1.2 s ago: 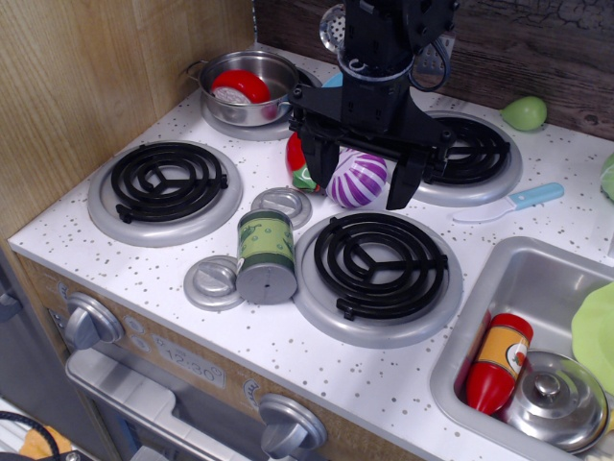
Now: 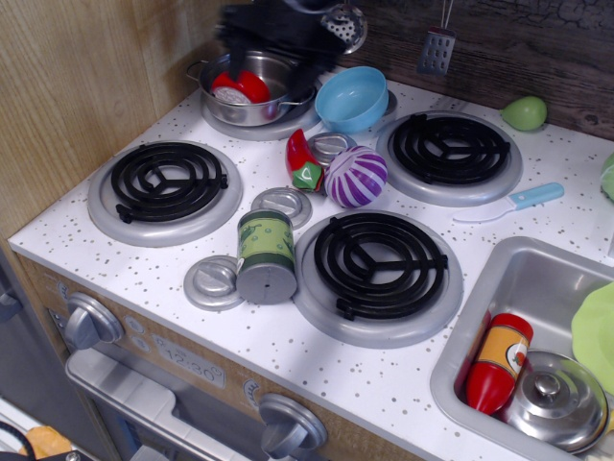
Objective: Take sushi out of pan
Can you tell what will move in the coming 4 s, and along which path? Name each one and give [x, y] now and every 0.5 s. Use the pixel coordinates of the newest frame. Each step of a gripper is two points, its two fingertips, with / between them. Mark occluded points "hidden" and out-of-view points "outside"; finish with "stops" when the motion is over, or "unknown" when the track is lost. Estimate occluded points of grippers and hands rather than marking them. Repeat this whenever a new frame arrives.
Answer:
red and white sushi: [240, 88] [240, 88] [240, 88] [246, 90] [248, 92] [237, 68] [217, 73] [210, 129] [213, 155]
black gripper: [233, 80]/[292, 100] [225, 81]/[283, 93] [216, 82]/[273, 86] [222, 92]/[272, 96] [225, 98]/[268, 102] [214, 72]/[254, 80] [192, 77]/[235, 86] [185, 135]/[226, 136] [188, 161]/[228, 159]

